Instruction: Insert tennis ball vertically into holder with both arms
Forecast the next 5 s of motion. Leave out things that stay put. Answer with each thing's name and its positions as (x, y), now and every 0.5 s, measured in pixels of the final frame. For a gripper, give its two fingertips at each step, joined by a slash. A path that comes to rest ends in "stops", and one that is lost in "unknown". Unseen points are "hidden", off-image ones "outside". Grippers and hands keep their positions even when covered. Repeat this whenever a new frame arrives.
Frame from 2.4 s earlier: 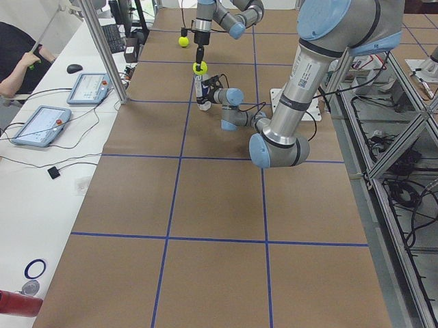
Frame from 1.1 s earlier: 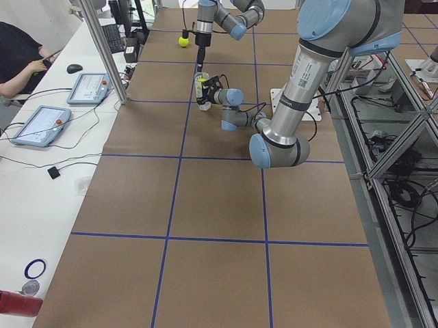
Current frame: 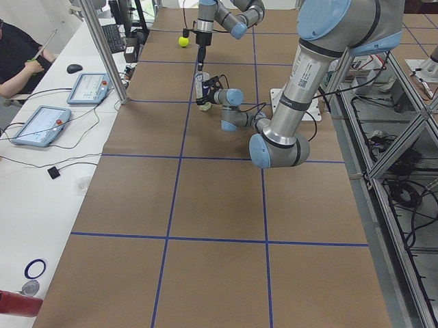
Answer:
yellow tennis ball: (183, 42) (183, 42) (183, 42) (183, 42) (183, 42) (183, 42) (183, 42) (183, 42) (181, 39) (175, 32) (175, 42)
robot's right gripper: (200, 72)/(201, 68) (190, 61)/(193, 56) (175, 43)/(177, 37) (167, 37)/(168, 30) (175, 39)/(175, 31) (181, 43)/(180, 35) (182, 44)/(181, 37) (185, 47)/(184, 39) (185, 46)/(184, 40) (175, 34)/(174, 29) (164, 35)/(166, 33)

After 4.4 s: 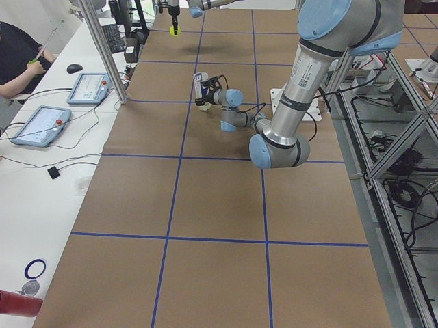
yellow tennis ball: (174, 31) (175, 41) (176, 51) (183, 58) (193, 65) (200, 71) (201, 80) (202, 88) (203, 92) (203, 94) (204, 97)
robot's right gripper: (177, 36)/(176, 31) (164, 33)/(165, 30) (172, 53)/(174, 51) (188, 68)/(190, 65) (199, 74)/(200, 70) (200, 74)/(202, 70) (202, 73)/(203, 69) (202, 73)/(204, 68) (202, 72)/(204, 67) (203, 70)/(205, 66) (207, 65)/(208, 61)

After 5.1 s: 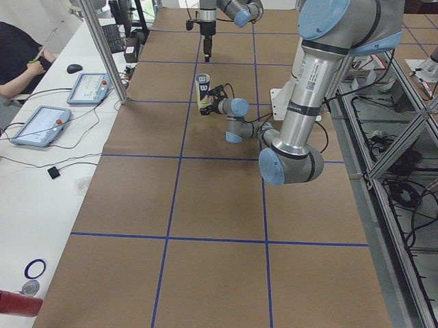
robot's left gripper: (202, 109)/(214, 102) (200, 110)/(214, 103) (173, 123)/(187, 113) (161, 149)/(172, 134) (154, 184)/(165, 166) (165, 228)/(173, 207) (164, 234)/(170, 211) (168, 221)/(172, 198) (177, 231)/(181, 207) (181, 235)/(184, 211) (181, 235)/(185, 211)
robot's right gripper: (207, 63)/(209, 59) (200, 50)/(203, 47) (188, 32)/(192, 29) (185, 18)/(187, 13) (187, 12)/(187, 6) (193, 8)/(193, 3) (202, 11)/(203, 5) (206, 12)/(207, 5) (209, 11)/(210, 5) (212, 11)/(213, 6) (216, 9)/(216, 4)

